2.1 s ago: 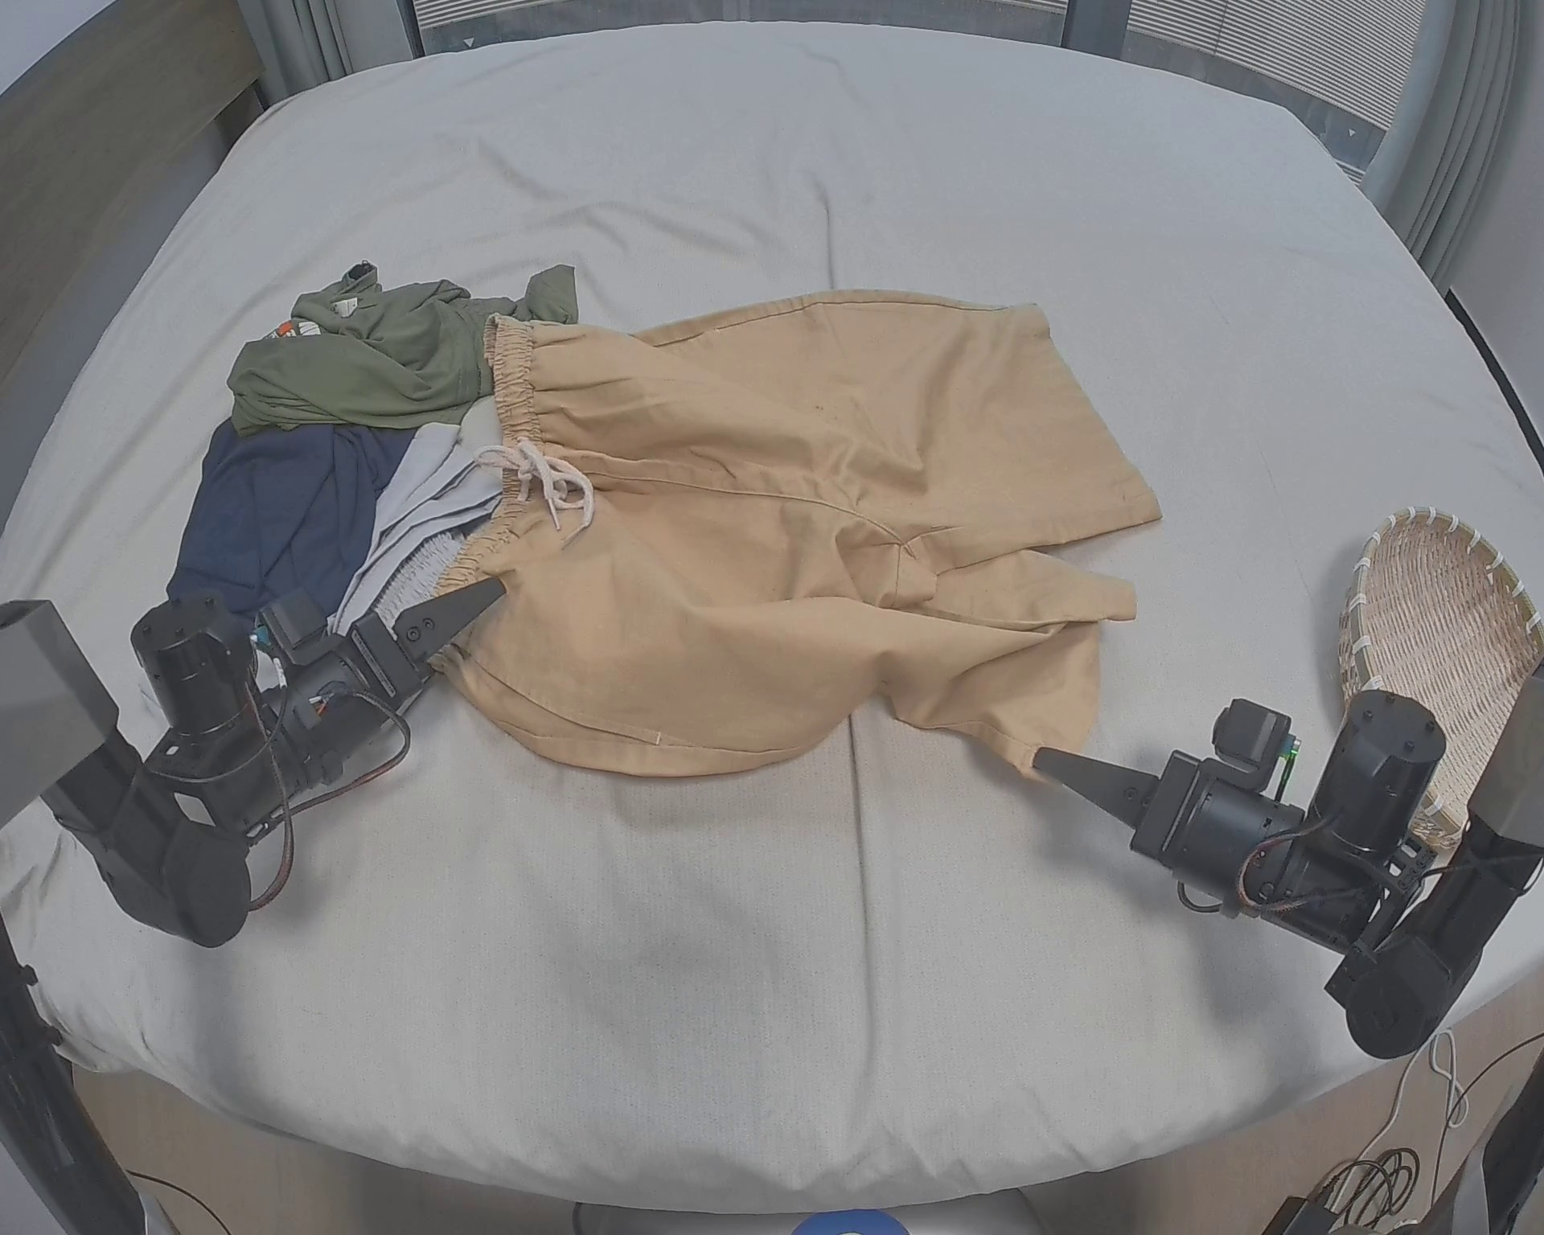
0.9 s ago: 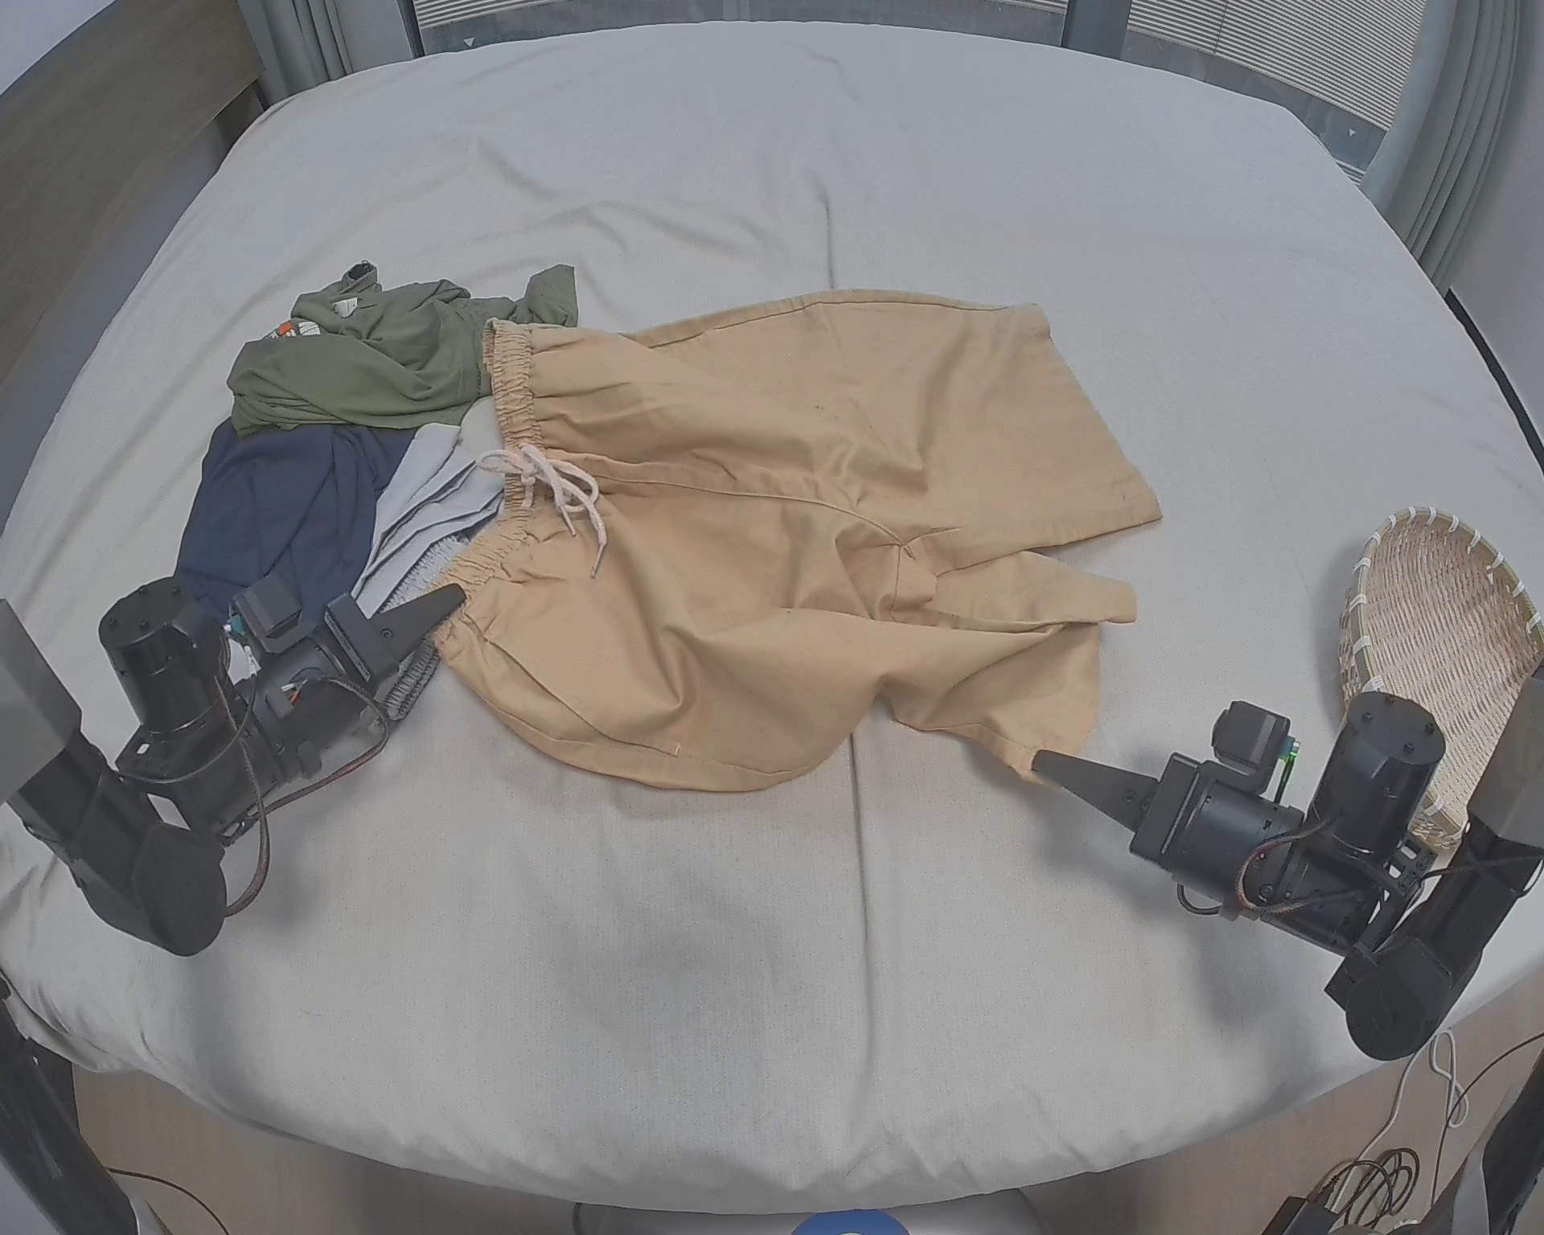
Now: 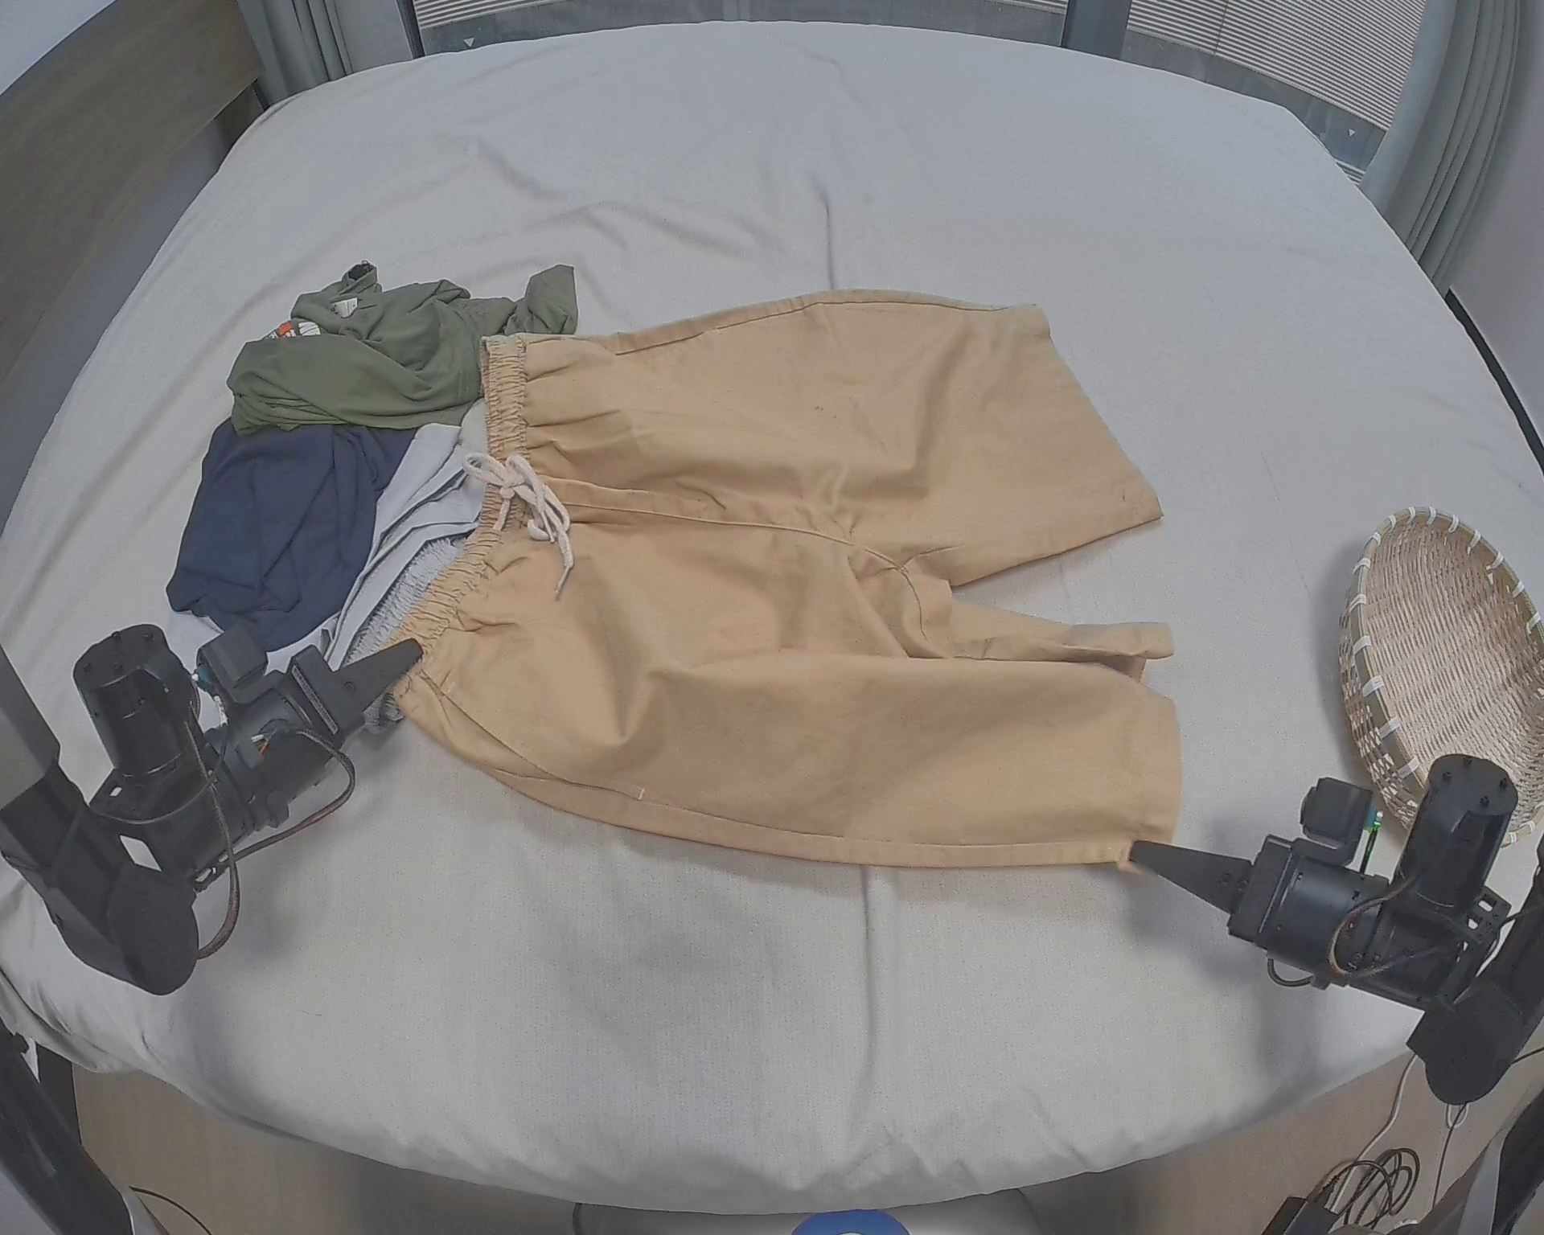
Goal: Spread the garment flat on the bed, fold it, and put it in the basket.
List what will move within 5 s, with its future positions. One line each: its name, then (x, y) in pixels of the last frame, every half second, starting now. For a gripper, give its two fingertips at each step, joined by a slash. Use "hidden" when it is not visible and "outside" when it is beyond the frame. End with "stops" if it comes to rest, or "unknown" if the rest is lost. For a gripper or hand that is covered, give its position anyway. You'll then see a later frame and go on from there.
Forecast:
tan drawstring shorts: (796, 584) (806, 610) (814, 650) (819, 689) stops
robot's left gripper: (406, 650)/(410, 645) (420, 699)/(424, 694) (413, 770)/(417, 766) (393, 851)/(396, 847) (380, 866)/(388, 857) (321, 817)/(358, 767) (322, 817)/(356, 764) (326, 820)/(357, 765) (325, 820)/(357, 763) (321, 814)/(351, 758) (319, 815)/(347, 756)
robot's right gripper: (1140, 845)/(1142, 846) (1166, 898)/(1168, 899) (1185, 952)/(1187, 952) (1205, 1006)/(1208, 1006) (1213, 1016)/(1216, 1015) (1241, 858)/(1278, 871) (1215, 692)/(1256, 724) (1190, 686)/(1234, 722) (1196, 709)/(1210, 720) (1213, 677)/(1215, 678) (1219, 633)/(1221, 634)

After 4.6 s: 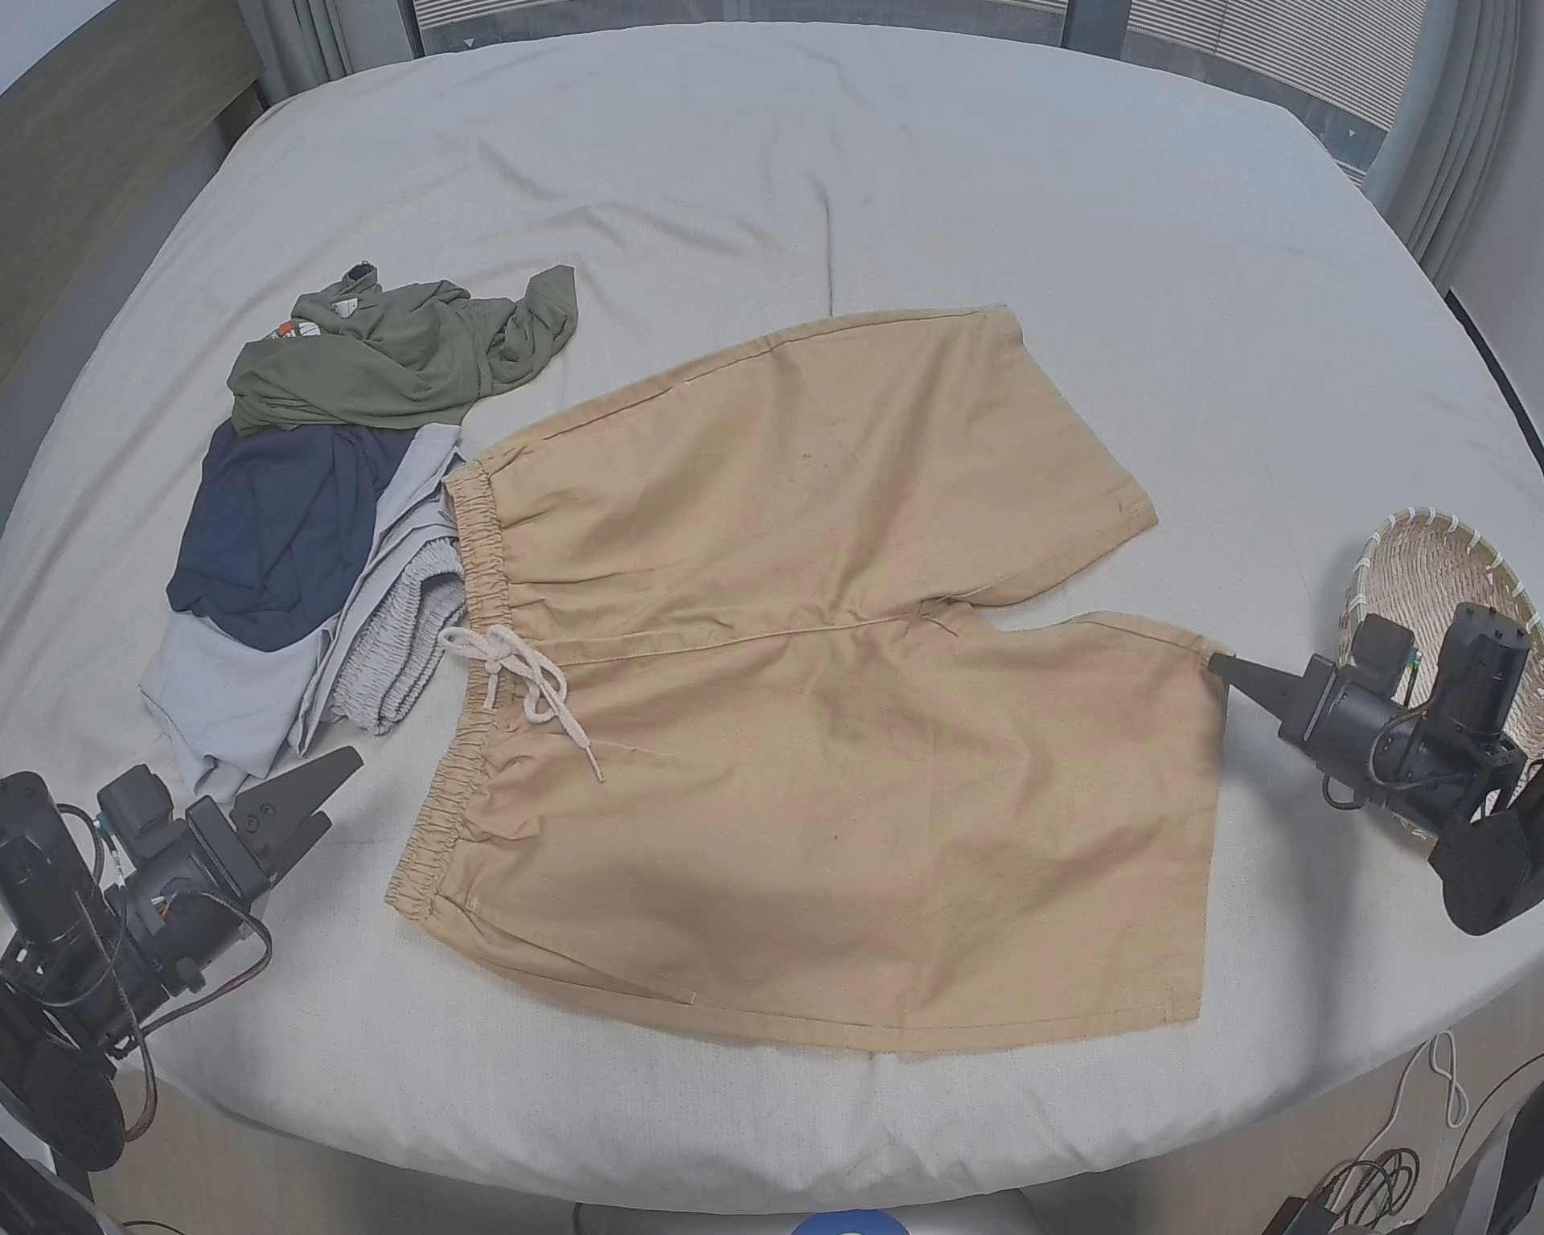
tan drawstring shorts: (823, 690) (823, 687) (824, 685) (825, 683) (825, 683) (825, 683) (825, 683) (825, 683) (823, 693) (825, 739) (825, 793)
robot's left gripper: (320, 813)/(348, 755) (320, 816)/(348, 757) (369, 874)/(401, 819) (408, 919)/(447, 863) (437, 889)/(440, 884) (434, 888)/(437, 884) (430, 881)/(433, 877) (433, 881)/(436, 876) (432, 884)/(435, 880) (435, 992)/(438, 988) (421, 1062)/(426, 1059)
robot's right gripper: (1216, 656)/(1218, 657) (1218, 631)/(1222, 634) (1219, 612)/(1257, 650) (1250, 613)/(1284, 652) (1254, 650)/(1289, 690) (1219, 852)/(1266, 879) (1158, 972)/(1214, 983) (1159, 951)/(1172, 953) (1167, 997)/(1169, 997) (1171, 1048)/(1174, 1048) (1214, 1116)/(1216, 1115)

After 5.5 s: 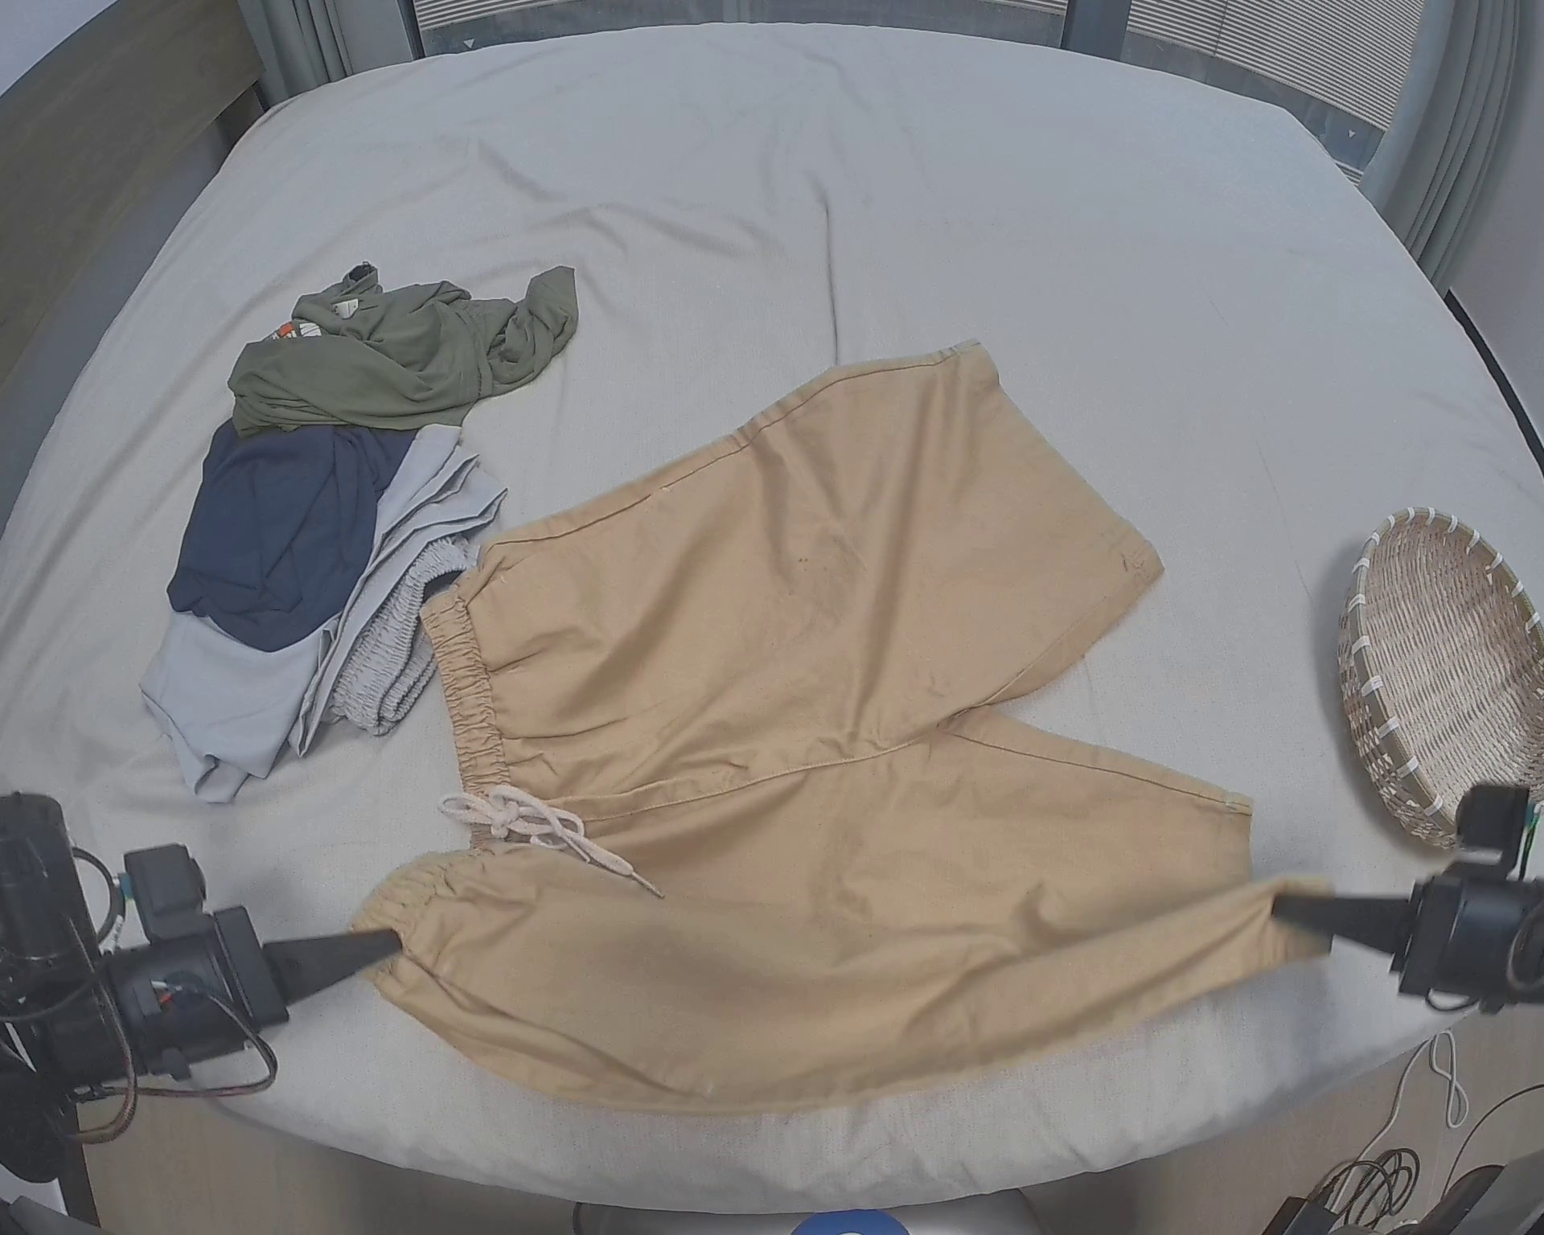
tan drawstring shorts: (815, 750) (856, 608) (846, 589) (835, 569) (815, 578) (795, 587) (782, 584) stops
robot's left gripper: (388, 941)/(391, 938) (339, 680)/(341, 674) (362, 602)/(365, 596) (355, 586)/(358, 579) (361, 587)/(363, 579) (377, 589)/(383, 575) (370, 642)/(414, 554) (350, 698)/(388, 608) (372, 769)/(388, 669) (351, 749)/(358, 647) (345, 748)/(351, 645)
robot's right gripper: (1281, 895)/(1282, 895) (1308, 474)/(1309, 477) (1235, 354)/(1237, 357) (1180, 320)/(1183, 323) (1133, 313)/(1136, 316) (1080, 297)/(1103, 321) (1059, 322)/(1114, 378) (1105, 543)/(1160, 594) (1107, 610)/(1161, 653) (1054, 553)/(1110, 598) (1060, 552)/(1062, 554)

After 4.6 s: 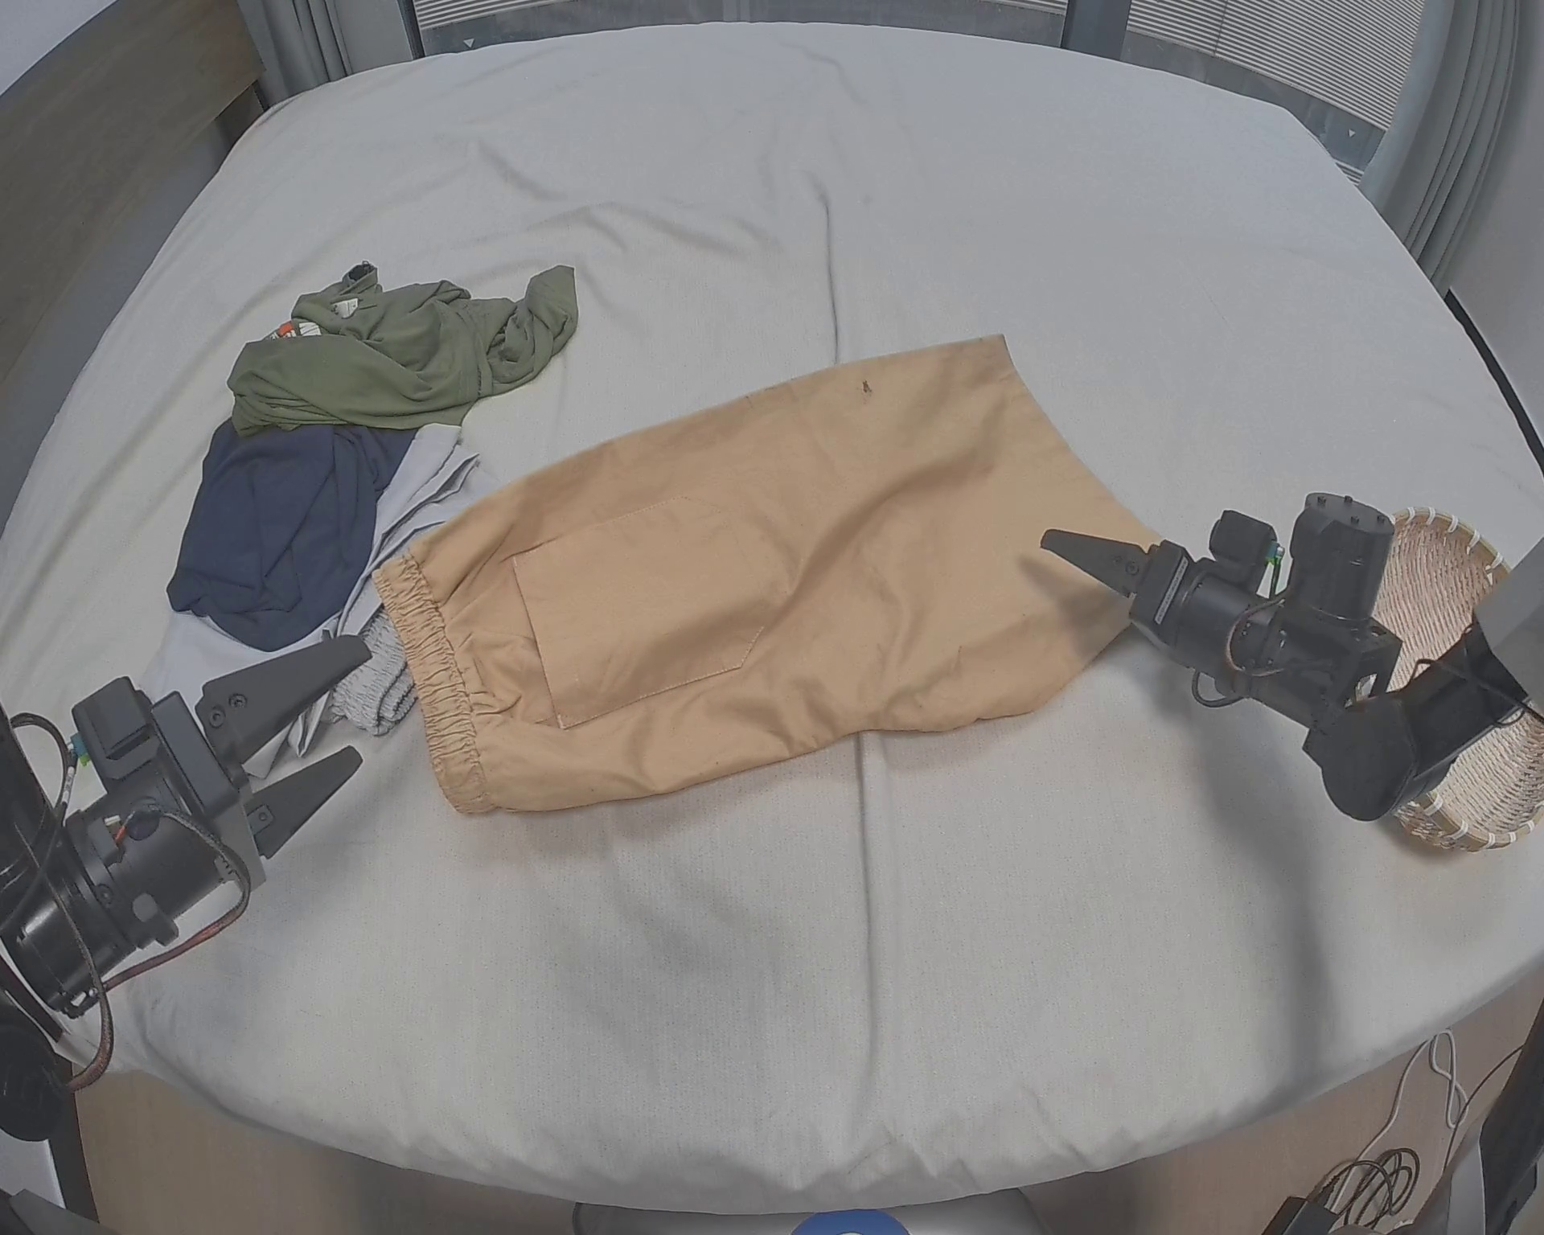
tan drawstring shorts: (779, 579) (787, 576) (878, 603) (883, 608) (888, 608) (885, 610) (874, 612) (801, 626) (654, 668) (748, 651) (827, 634)
robot's left gripper: (349, 747)/(355, 645) (346, 755)/(353, 654) (372, 757)/(387, 662) (437, 798)/(472, 714) (511, 792)/(564, 721) (572, 763)/(630, 697) (604, 712)/(613, 701) (479, 714)/(485, 703) (299, 713)/(305, 703) (505, 551)/(514, 540) (763, 486)/(776, 476)
robot's right gripper: (1047, 535)/(1096, 579) (1075, 548)/(1077, 551) (1197, 535)/(1199, 538) (1189, 518)/(1229, 570) (1270, 475)/(1307, 518) (1321, 421)/(1352, 457) (1319, 434)/(1349, 469) (1314, 474)/(1343, 505) (1312, 506)/(1340, 533) (1304, 520)/(1330, 547) (1299, 526)/(1324, 552)

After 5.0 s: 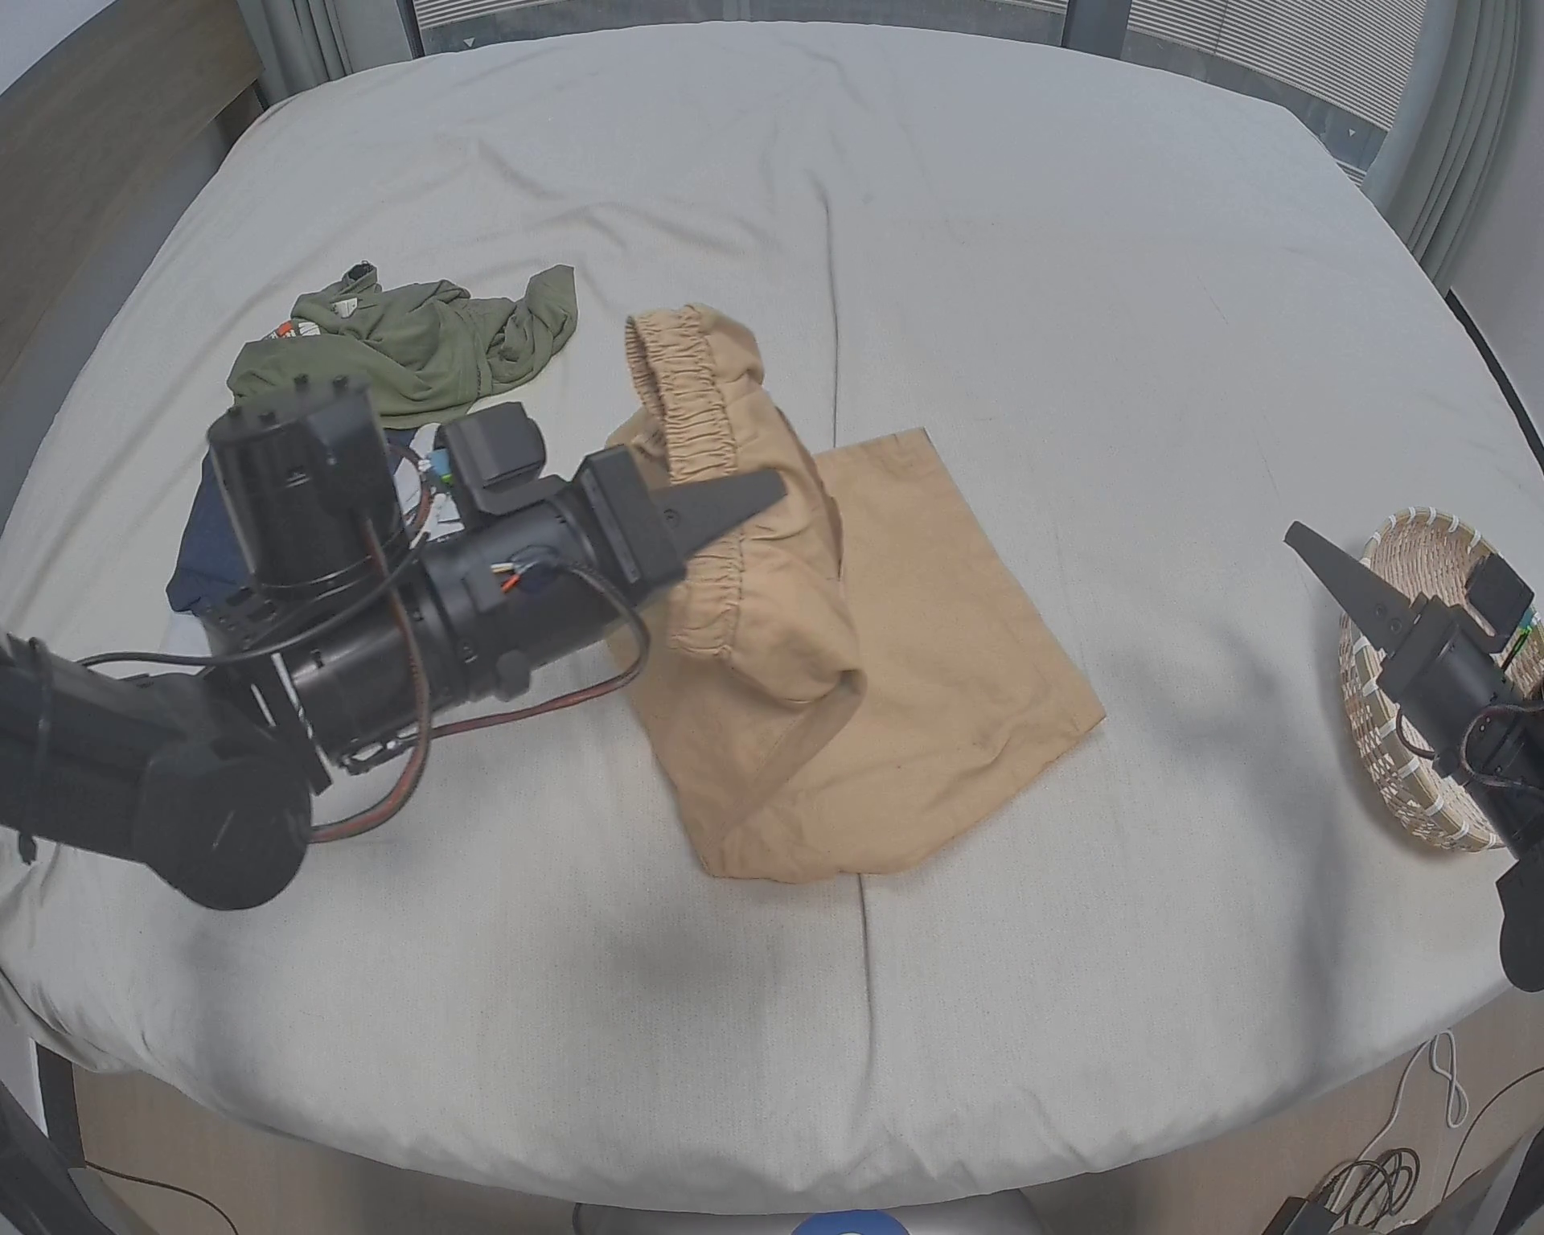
tan drawstring shorts: (827, 634) (854, 637) (852, 651) (852, 651) (852, 651) (852, 651) (872, 632) (967, 557) (1129, 429) (1240, 265) (1346, 205)
robot's left gripper: (763, 486)/(776, 476) (859, 507)/(873, 498) (829, 554)/(934, 487) (678, 653)/(775, 580) (448, 684)/(503, 572) (375, 692)/(412, 579) (358, 736)/(393, 631) (347, 743)/(380, 639) (345, 748)/(378, 646) (329, 731)/(359, 636) (331, 765)/(363, 675)
robot's right gripper: (1299, 526)/(1324, 552) (1303, 525)/(1327, 552) (1302, 530)/(1327, 556) (1183, 663)/(1214, 675) (1075, 730)/(1115, 759) (979, 685)/(1028, 721) (994, 667)/(997, 669) (1113, 485)/(1115, 488) (1229, 299)/(1231, 305) (1343, 147)/(1344, 154) (1450, 94)/(1452, 100)

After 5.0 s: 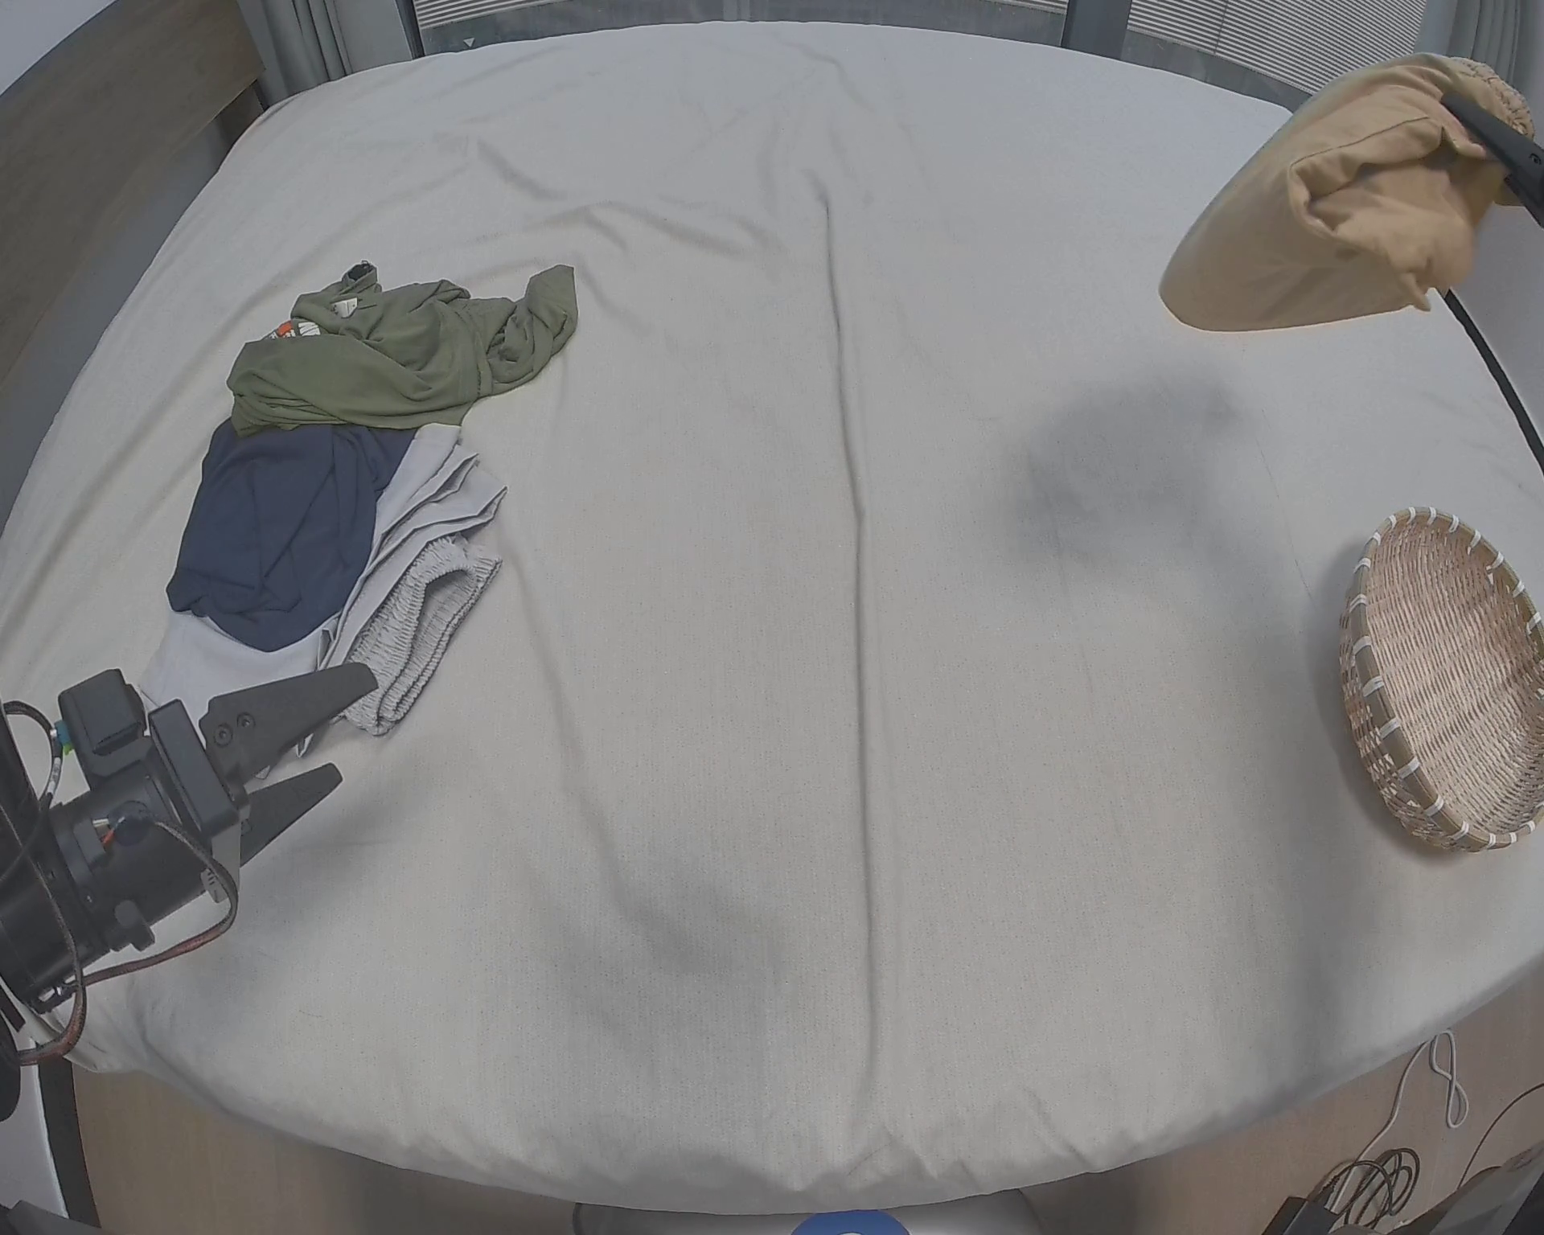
tan drawstring shorts: (1346, 205) (1414, 326) (1482, 446) (1477, 581) (1469, 656) (1455, 651) stops
robot's left gripper: (331, 765)/(363, 675) (334, 779)/(366, 692) (338, 785)/(368, 701) (340, 784)/(369, 700) (339, 778)/(365, 695) (333, 772)/(306, 687) (236, 1028)/(135, 1090) (147, 1043)/(220, 1148) (66, 1020)/(162, 1070) (64, 1030)/(172, 1090) (68, 1032)/(178, 1096)
robot's right gripper: (1450, 94)/(1452, 100) (1537, 211)/(1540, 217) outside outside outside (1534, 568)/(1515, 603) (1475, 1090)/(1458, 985) (1453, 1033)/(1506, 975) (1489, 996)/outside (1477, 1009)/outside (1456, 1030)/(1535, 976)

